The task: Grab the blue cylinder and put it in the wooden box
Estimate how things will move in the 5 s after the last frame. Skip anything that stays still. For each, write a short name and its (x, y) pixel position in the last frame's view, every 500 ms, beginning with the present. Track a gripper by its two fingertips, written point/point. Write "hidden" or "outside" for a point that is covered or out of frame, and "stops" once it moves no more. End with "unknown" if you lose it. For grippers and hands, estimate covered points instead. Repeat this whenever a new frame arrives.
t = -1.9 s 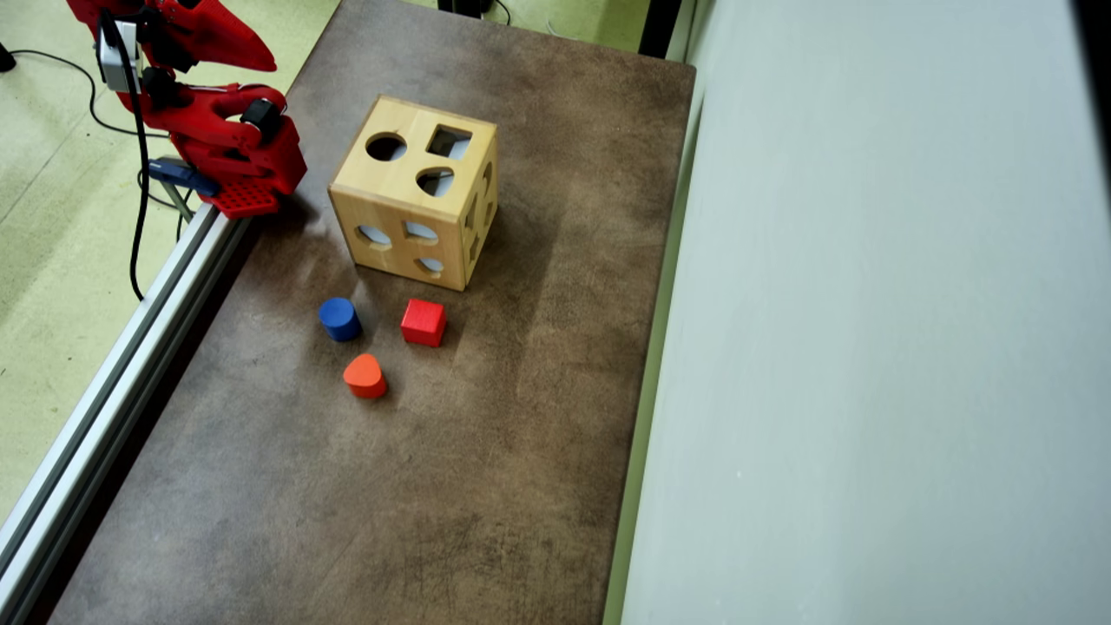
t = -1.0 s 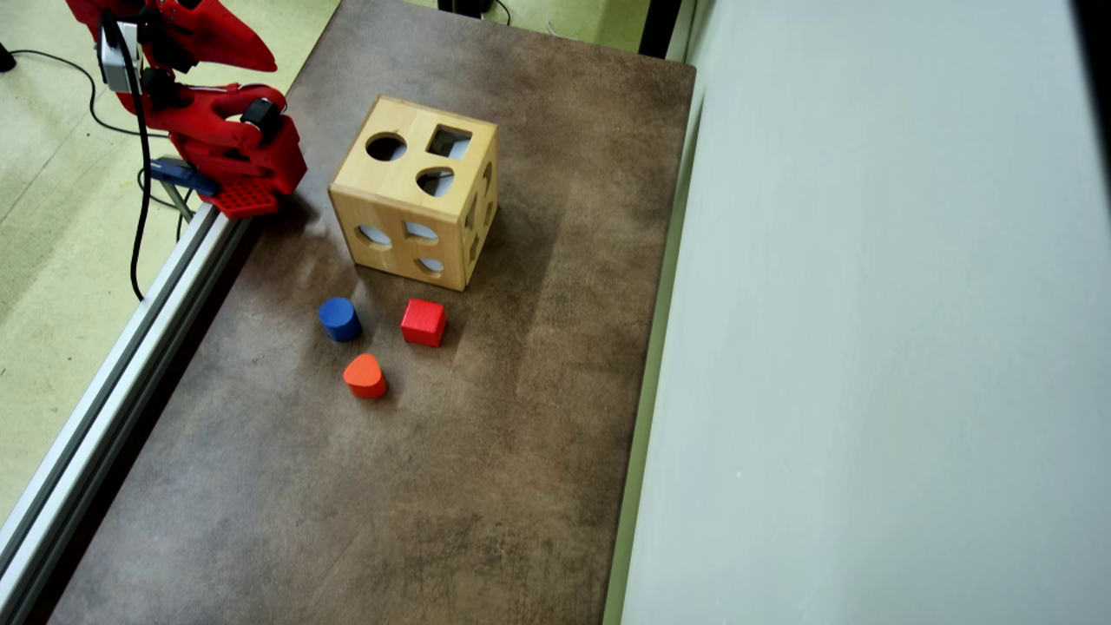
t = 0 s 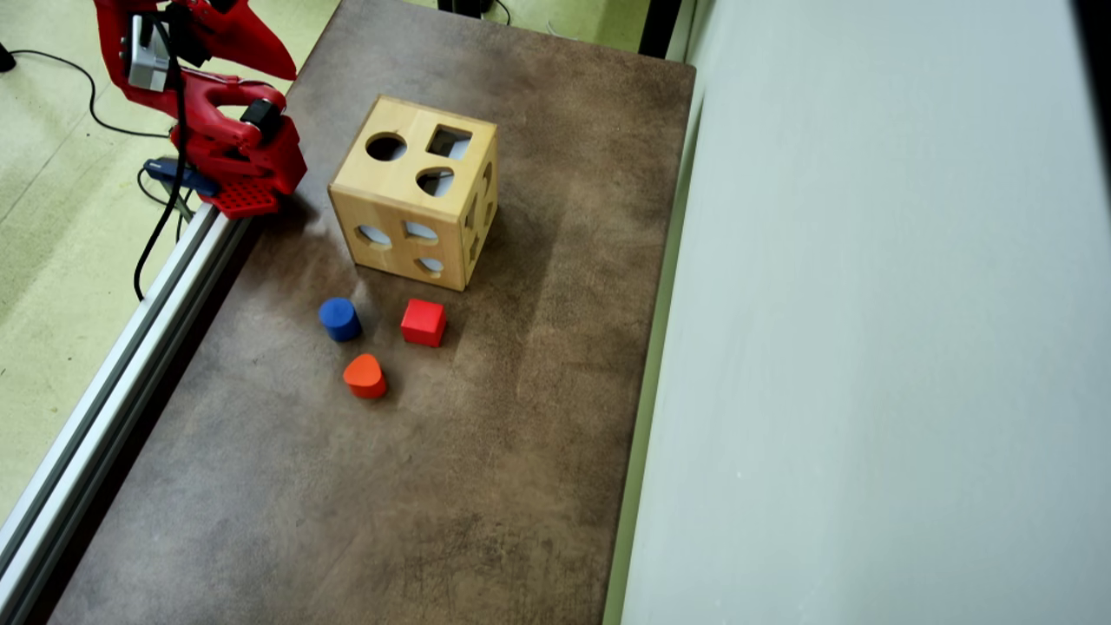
gripper: (299, 80)/(299, 80) (314, 87)/(314, 86) (298, 146)/(299, 146) (308, 188)/(309, 188) (300, 229)/(301, 229) (293, 264)/(294, 264) (309, 261)/(310, 261) (323, 283)/(323, 283) (328, 286)/(342, 289) (327, 286)/(357, 293) (322, 275)/(348, 289)

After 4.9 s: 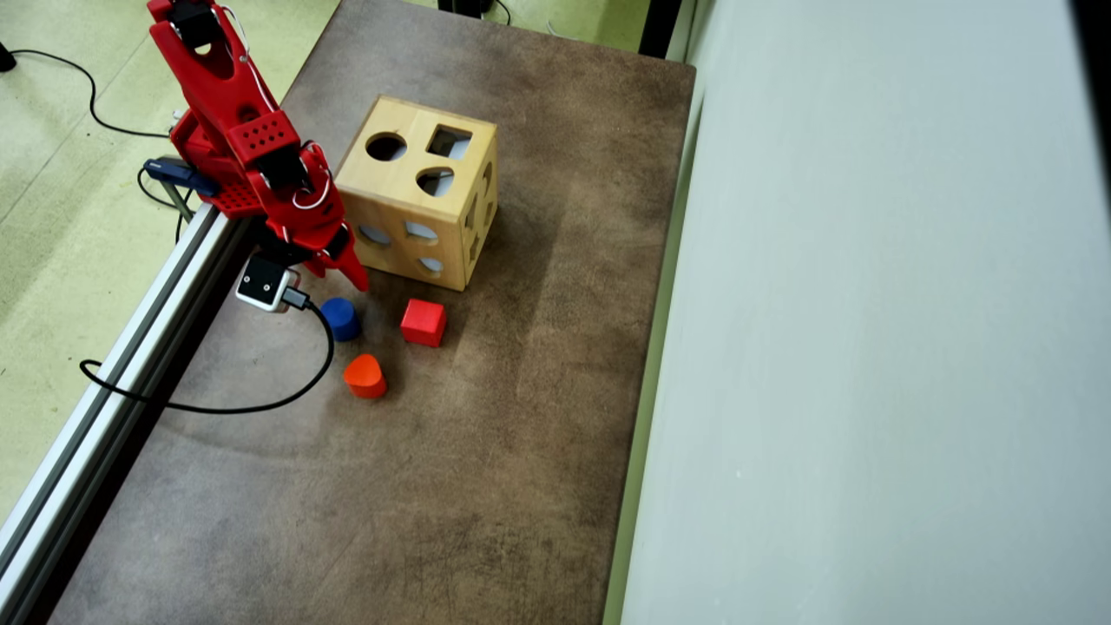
blue cylinder: (340, 319) (340, 319) (339, 319) (339, 319) (339, 319) (339, 321) (339, 323) (332, 290) (319, 252) (327, 205) (344, 160)
gripper: (324, 279)/(351, 292) (317, 289)/(342, 306) (317, 293)/(342, 310) (320, 300)/(345, 318) (323, 306)/(348, 324) (317, 309)/(342, 327) (319, 311)/(337, 325) (314, 295)/(332, 309) (303, 249)/(322, 258) (300, 207)/(319, 210) (326, 165)/(349, 162)

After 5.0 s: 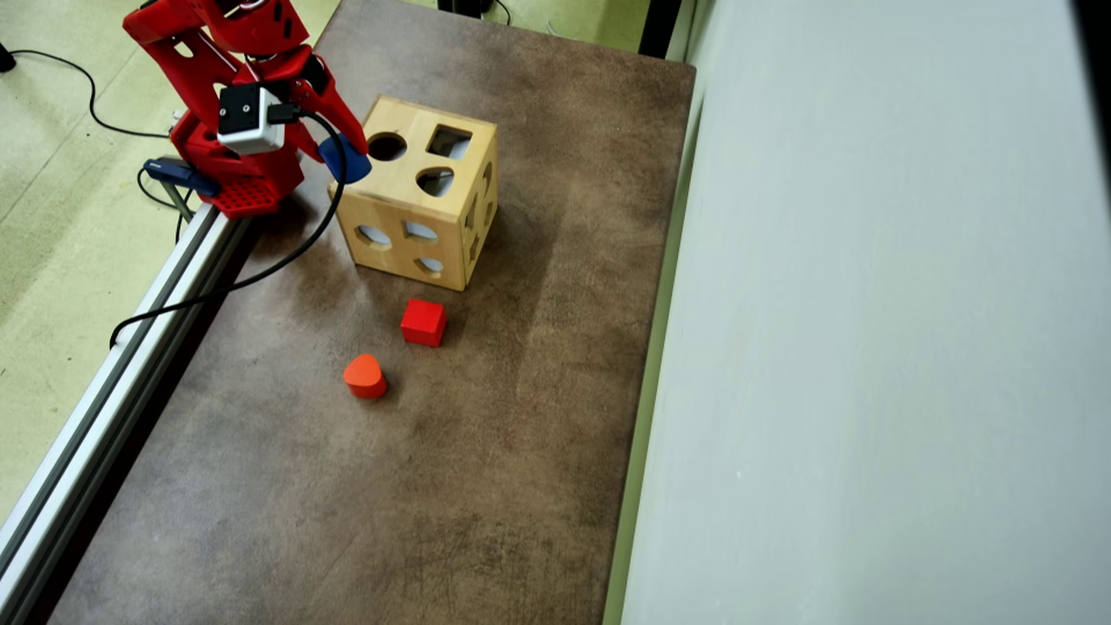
blue cylinder: (344, 160) (362, 136) (371, 128) (366, 128) (366, 131) (371, 134) (377, 136) (382, 139) hidden hidden hidden
gripper: (326, 165)/(349, 162) (350, 138)/(374, 129) (353, 134)/(377, 124) (349, 136)/(373, 127) (345, 134)/(369, 126) (356, 138)/(379, 131) (361, 142)/(385, 136) (361, 141)/(385, 134) (363, 144)/(388, 138) (361, 144)/(392, 137) (357, 112)/(383, 95)

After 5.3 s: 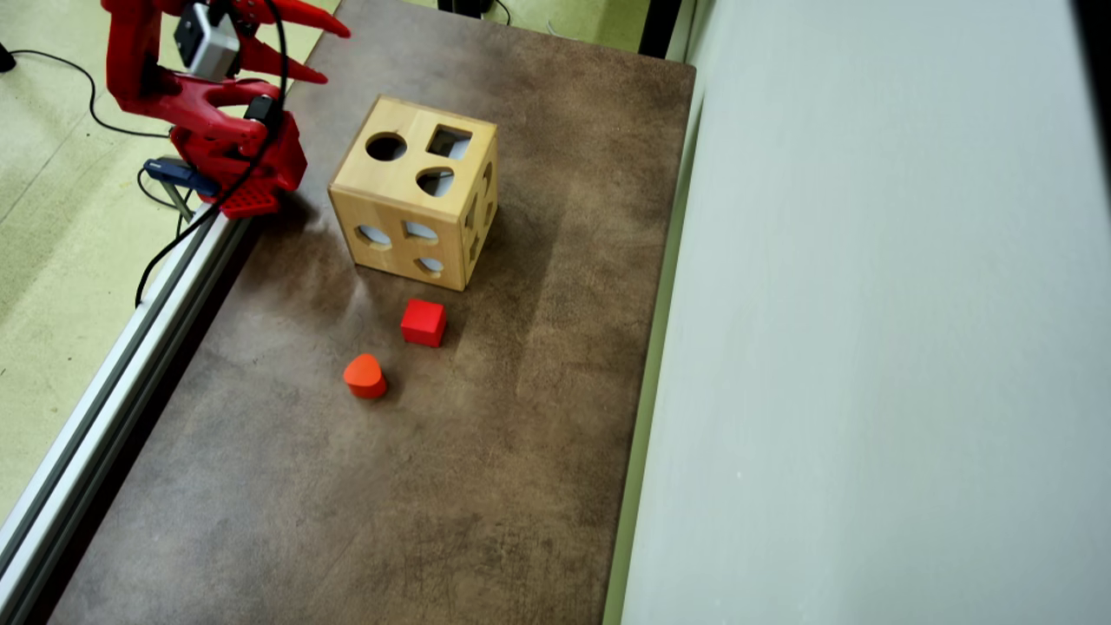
gripper: (332, 83)/(348, 56) (299, 71)/(307, 40) (298, 73)/(306, 44) (295, 72)/(295, 70) (276, 50)/(277, 48) stops

